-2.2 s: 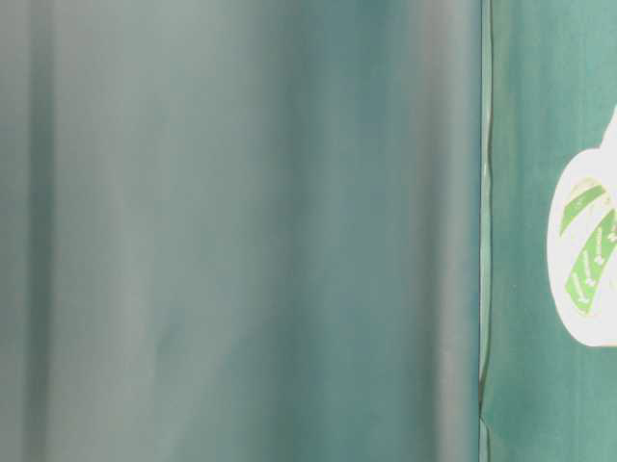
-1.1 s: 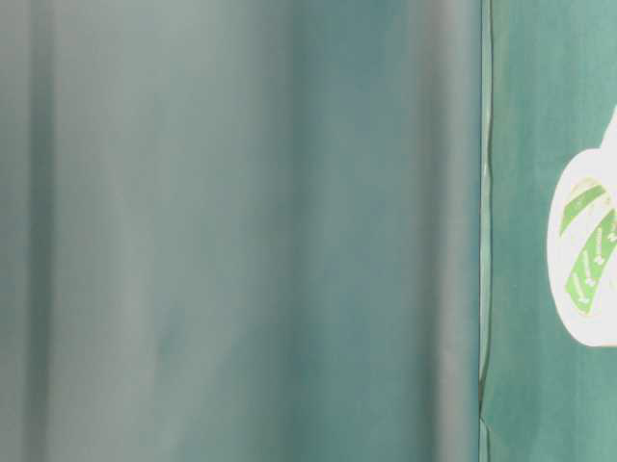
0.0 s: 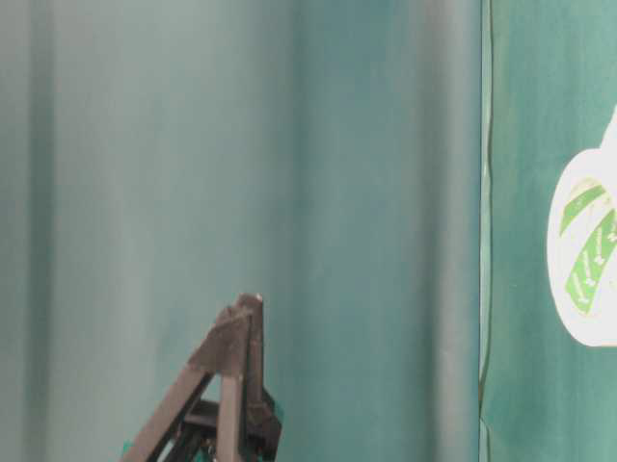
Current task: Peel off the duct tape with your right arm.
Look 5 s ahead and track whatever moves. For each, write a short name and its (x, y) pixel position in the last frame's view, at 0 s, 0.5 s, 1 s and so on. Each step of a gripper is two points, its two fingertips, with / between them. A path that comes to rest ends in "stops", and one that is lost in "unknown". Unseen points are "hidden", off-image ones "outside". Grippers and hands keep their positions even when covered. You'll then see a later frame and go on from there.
white duct tape roll: (605, 247) (605, 247) (605, 247) (605, 247) (605, 247) (605, 247) (605, 247) (582, 247) (540, 247) (474, 233) (420, 218)
left gripper: (256, 297)/(243, 295) (309, 279)/(295, 272) (419, 275)/(390, 259) (517, 266)/(469, 251) (565, 267)/(531, 251) (601, 272)/(591, 253) (615, 268)/(615, 251) (602, 257)/(592, 248) (577, 246)/(548, 244) (513, 228)/(484, 227) (453, 213)/(434, 211)

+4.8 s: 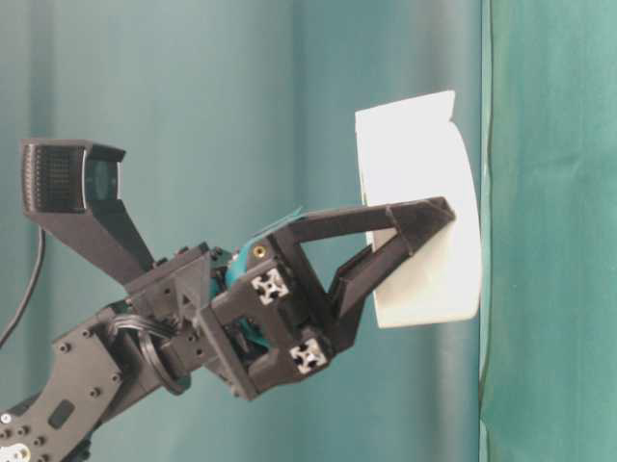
white duct tape roll: (420, 218) (419, 218) (418, 226) (420, 227) stops
left gripper: (453, 212)/(434, 210) (453, 215)/(434, 213) (449, 220)/(431, 217) (451, 223)/(433, 220) (454, 226)/(435, 223) (455, 227)/(437, 224) (454, 227)/(436, 224) (458, 228)/(439, 224) (456, 227)/(438, 224) stops
right gripper: outside (362, 10)/(340, 45) (394, 94)/(372, 115) (405, 110)/(378, 117) (417, 125)/(384, 118) (420, 136)/(388, 121) (417, 136)/(402, 127) (418, 128)/(412, 125) (406, 100)/(399, 101) (439, 116)/(395, 117) (410, 131)/(405, 127)

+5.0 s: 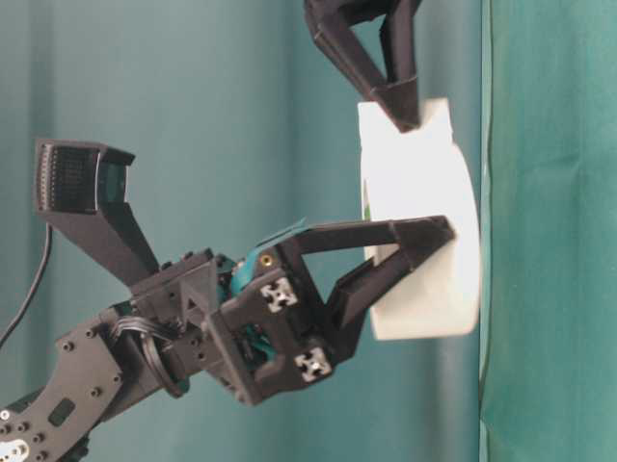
white duct tape roll: (420, 232) (423, 237) (425, 240) (432, 243) (450, 240) (456, 203) (445, 186) (393, 167) (463, 204) (519, 232) (513, 222)
left gripper: (453, 230)/(435, 227) (457, 231)/(439, 228) (458, 232)/(440, 229) (471, 234)/(449, 230) (504, 262)/(472, 246) (537, 314)/(492, 277) (548, 338)/(500, 297) (519, 335)/(461, 288) (573, 373)/(526, 324) (613, 398)/(574, 349) (589, 366)/(549, 325)
right gripper: (410, 131)/(405, 127) (412, 136)/(409, 132) (419, 148)/(415, 143) (418, 146)/(415, 142) (412, 148)/(408, 144) (403, 155)/(399, 151) (415, 169)/(410, 166) (415, 174)/(410, 170) (419, 176)/(413, 172) (424, 174)/(414, 169) (431, 151)/(410, 145)

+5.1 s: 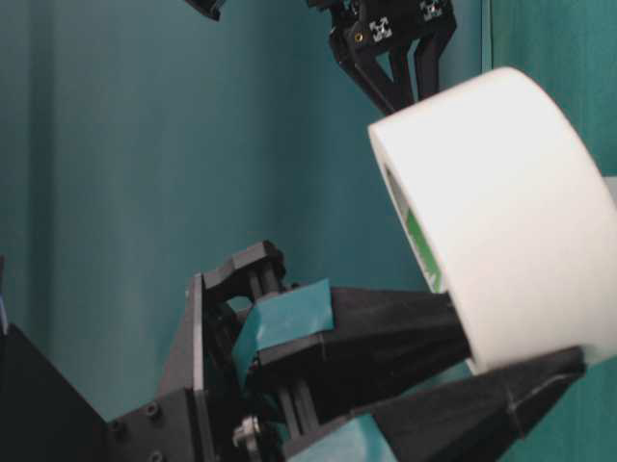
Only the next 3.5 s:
white duct tape roll: (512, 220) (546, 228) (598, 261) (610, 251) (612, 230) (613, 214) (613, 214) hidden
left gripper: (584, 360)/(545, 320) (615, 371)/(580, 329) (615, 410)/(611, 356) (615, 429)/(615, 360) (615, 442)/(615, 358) (615, 454)/(615, 353) (615, 458)/(615, 340) (615, 443)/(615, 332)
right gripper: (432, 146)/(409, 141) (440, 132)/(416, 125) (444, 132)/(420, 124) (452, 128)/(426, 120) (459, 123)/(434, 116) (466, 118)/(440, 112) stops

